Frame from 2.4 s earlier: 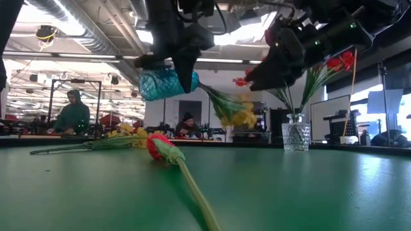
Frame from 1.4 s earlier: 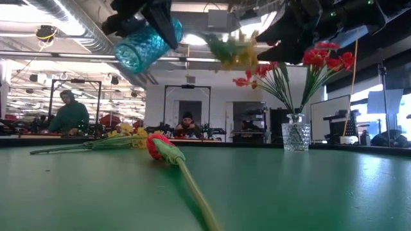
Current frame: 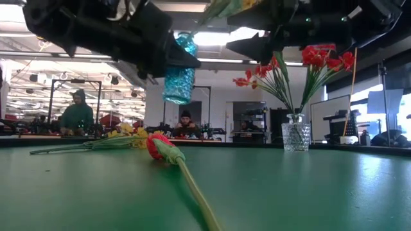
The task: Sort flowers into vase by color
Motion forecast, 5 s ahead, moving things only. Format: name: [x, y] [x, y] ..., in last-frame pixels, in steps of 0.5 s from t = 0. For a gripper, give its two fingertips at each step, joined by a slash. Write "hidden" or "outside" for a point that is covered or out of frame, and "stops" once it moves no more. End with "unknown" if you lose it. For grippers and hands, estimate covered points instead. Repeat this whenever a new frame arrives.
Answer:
blue glass vase: [180, 69] [195, 66] [205, 67] [203, 75] [203, 89] [211, 106] [213, 108] [213, 110] [214, 112] [215, 114] [213, 109]
yellow flower bunch: [215, 12] [218, 11] [220, 12] [219, 24] [221, 34] [224, 46] [224, 49] [224, 50] [224, 51] [223, 52] [222, 48]
yellow flower bunch: [109, 142] [109, 142] [109, 142] [109, 142] [109, 142] [109, 142] [109, 142] [111, 142] [113, 142] [146, 95] hidden
robot's left gripper: [192, 71]/[200, 64] [208, 77]/[216, 72] [218, 66]/[226, 59] [217, 72]/[225, 64] [213, 78]/[224, 71] [189, 93]/[201, 91] [100, 127]/[119, 127] [89, 138]/[110, 139] [96, 153]/[109, 155] [136, 116]/[137, 116] [163, 45]/[163, 45]
robot's right gripper: [227, 21]/[226, 45] [217, 32]/[217, 58] [204, 22]/[205, 49] [204, 39]/[204, 51] [204, 53]/[205, 62] [208, 75]/[210, 81] [208, 74]/[210, 80] [208, 75]/[210, 81] [208, 77]/[211, 82] stops

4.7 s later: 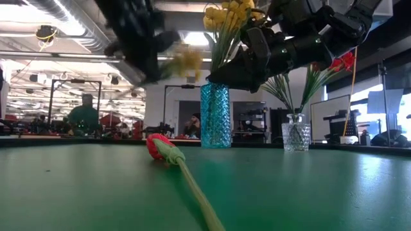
blue glass vase: [216, 114] [212, 106] [207, 98] [208, 99] [208, 100] [207, 98] [205, 93] [203, 88] [199, 81] [194, 83] [196, 85]
yellow flower bunch: [223, 52] [221, 46] [219, 39] [219, 40] [219, 41] [219, 40] [219, 36] [218, 32] [217, 24] [210, 22] [204, 21]
yellow flower bunch: [162, 71] hidden hidden hidden hidden [190, 4] [197, 5] [204, 6] [205, 10] [201, 15] [194, 17]
robot's left gripper: [157, 80]/[158, 80] [181, 15]/[181, 15] outside outside outside outside outside outside [214, 20]/[214, 20] [210, 35]/[211, 34] [194, 53]/[199, 48]
robot's right gripper: [209, 79]/[211, 84] [209, 78]/[211, 83] [206, 61]/[206, 69] [205, 56]/[206, 65] [205, 57]/[206, 65] [206, 63]/[207, 71] [205, 54]/[205, 63] [205, 49]/[205, 59] [203, 43]/[203, 52] [195, 44]/[196, 53] [192, 50]/[195, 56]

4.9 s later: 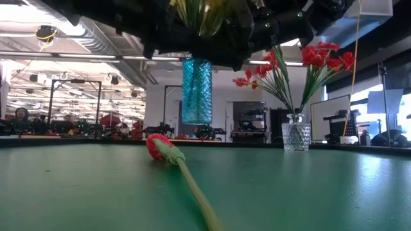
blue glass vase: [196, 87] [193, 77] [198, 84] [199, 94] [196, 109] [195, 121] [195, 123] [197, 122] stops
yellow flower bunch: [205, 22] [200, 15] [204, 21] [205, 31] [203, 48] [202, 61] [202, 65] [207, 65] [210, 64] [207, 61] [206, 61]
yellow flower bunch: [195, 18] [191, 13] [194, 18] [194, 28] [191, 45] [189, 59] [189, 63] [195, 62] [201, 60] [197, 57] [194, 55]
robot's left gripper: [200, 52]/[203, 48] [177, 46]/[184, 38] [158, 23]/[165, 14] [119, 2]/outside [111, 34]/[120, 26] [108, 58]/[117, 51] [108, 59]/[117, 52] [108, 60]/[117, 53] stops
robot's right gripper: [192, 50]/[195, 57] [190, 42]/[194, 49] [193, 52]/[197, 58] [196, 56]/[202, 61] [191, 80]/[198, 85] [190, 95]/[197, 98] [187, 96]/[198, 101] [193, 97]/[206, 102] [193, 93]/[205, 100] [191, 90]/[202, 98] [193, 94]/[204, 100]

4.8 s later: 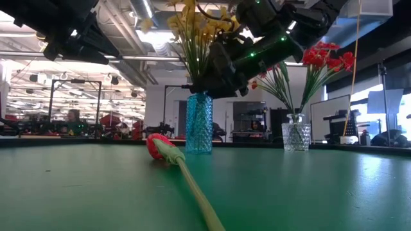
robot's left gripper: [109, 62]/[119, 55] [109, 62]/[119, 55] [109, 64]/[119, 57] [109, 66]/[118, 59] [109, 66]/[119, 59] [109, 66]/[119, 60] [109, 66]/[118, 60] [111, 69]/[122, 61] [114, 79]/[125, 70] [111, 98]/[121, 91] [107, 96]/[116, 88]
robot's right gripper: [191, 91]/[202, 98] [194, 95]/[205, 100] [200, 99]/[211, 104] [207, 104]/[217, 108] [210, 90]/[220, 95] [219, 77]/[229, 83] [232, 39]/[240, 52] outside/[229, 37] [150, 65]/[180, 108] [130, 104]/[173, 121] [151, 155]/[194, 161]

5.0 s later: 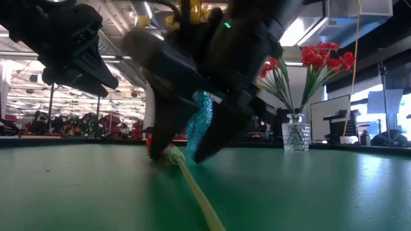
red tulip: [183, 169] [254, 170] [225, 89] [259, 46] [278, 23] [275, 27] [272, 32] [284, 38] [300, 44] [298, 63] [292, 79]
robot's left gripper: [107, 96]/[116, 88] [107, 95]/[116, 88] [107, 96]/[115, 89] [106, 97]/[115, 89] [105, 97]/[113, 91] [106, 96]/[114, 90] [109, 94]/[118, 87] [110, 94]/[118, 89] [117, 99]/[127, 95] [120, 101]/[130, 99] [120, 101]/[130, 99]
robot's right gripper: [151, 155]/[194, 161] [196, 175]/[210, 173] [183, 95]/[184, 95] outside outside outside [263, 26]/[263, 26] [299, 7]/[299, 7] [305, 21]/[305, 21] [295, 43]/[295, 43] [286, 65]/[287, 65]

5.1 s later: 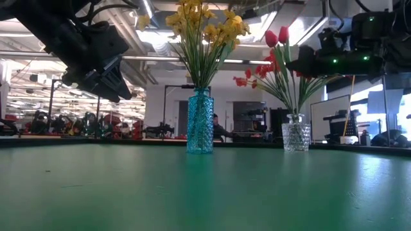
red tulip: [290, 82] [283, 84] [281, 85] [284, 84] stops
robot's left gripper: [120, 101]/[130, 99] [119, 103]/[129, 101] [117, 107]/[128, 103] [118, 107]/[129, 104] [129, 102]/[138, 96] [151, 3]/outside outside [120, 30]/[120, 30] [109, 26]/[109, 26] [113, 57]/[113, 57] [115, 58]/[115, 58]
robot's right gripper: [285, 65]/[287, 66] [279, 72]/[284, 76] [282, 71]/[290, 77] [295, 49]/[300, 59] outside [328, 8]/[318, 21] [323, 33]/[322, 35] [321, 49]/[321, 50] [324, 59]/[324, 60] [320, 78]/[319, 78] [319, 79]/[319, 80]

